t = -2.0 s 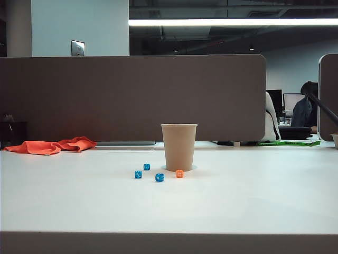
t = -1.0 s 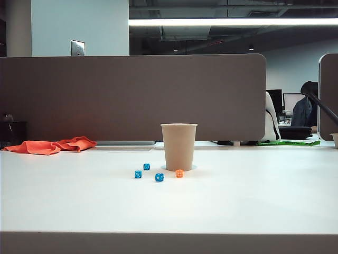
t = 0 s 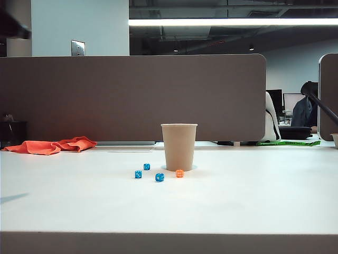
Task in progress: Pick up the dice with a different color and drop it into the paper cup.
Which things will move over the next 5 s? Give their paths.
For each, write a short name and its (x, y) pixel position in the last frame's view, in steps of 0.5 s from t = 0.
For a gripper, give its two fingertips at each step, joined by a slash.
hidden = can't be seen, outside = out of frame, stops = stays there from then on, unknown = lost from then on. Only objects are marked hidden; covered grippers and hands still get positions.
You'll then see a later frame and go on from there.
robot's left gripper: (26, 34)/(26, 34) (51, 50)/(51, 50) (58, 59)/(58, 59) (57, 62)/(57, 62) (64, 40)/(64, 40) (64, 42)/(64, 42) (64, 44)/(64, 44) stops
robot's right gripper: outside (239, 62)/(240, 63) (205, 89)/(206, 89) (195, 92)/(196, 92) (196, 117)/(197, 117) (179, 136)/(183, 136) (171, 142)/(184, 143) (172, 139)/(188, 140) (167, 136)/(183, 138) (171, 156)/(186, 156) (170, 156)/(188, 156)

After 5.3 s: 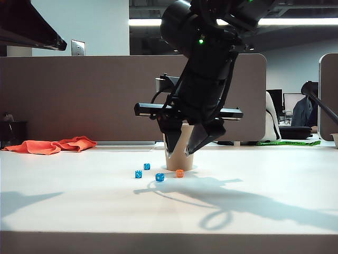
robot's right gripper: (169, 153)/(186, 153) (170, 158)/(187, 158) (169, 158)/(186, 158) (168, 162)/(185, 162) (167, 168)/(184, 168) (170, 164)/(187, 165) (169, 161)/(186, 161) (168, 171)/(184, 172) (168, 172)/(182, 172) (170, 172)/(180, 172) (172, 172)/(179, 172)

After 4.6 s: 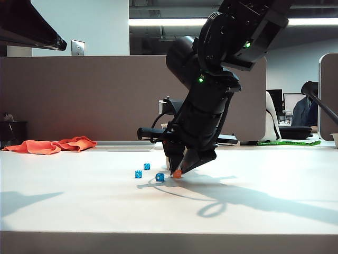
orange die: (177, 174) (176, 174) (174, 173) (168, 145) (149, 122) (146, 101) (169, 98) (174, 102) (140, 138) (15, 194) hidden
robot's left gripper: (64, 46)/(64, 46) (64, 46)/(64, 46) (64, 46)/(64, 46) (64, 46)/(64, 46) (64, 46)/(64, 46) (64, 46)/(64, 46) (64, 46)/(64, 46) (64, 46)/(64, 46) (64, 46)/(64, 46) (63, 46)/(63, 46) (51, 50)/(51, 50)
robot's right gripper: (171, 172)/(179, 172) (172, 172)/(178, 173) (170, 172)/(176, 172) (165, 140)/(171, 140) (143, 122)/(149, 123) (138, 96)/(144, 98) (167, 93)/(173, 94) (172, 99)/(178, 100) (169, 99)/(181, 101) (163, 97)/(175, 100) (168, 85)/(169, 85)

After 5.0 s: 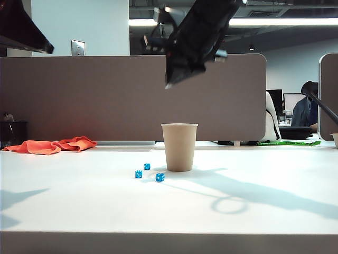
robot's left gripper: (50, 49)/(50, 49) (15, 6)/(15, 6) outside outside outside outside outside outside outside outside outside
robot's right gripper: (169, 84)/(170, 84) (223, 49)/(224, 49) (314, 47)/(315, 47) outside outside outside outside outside outside outside outside

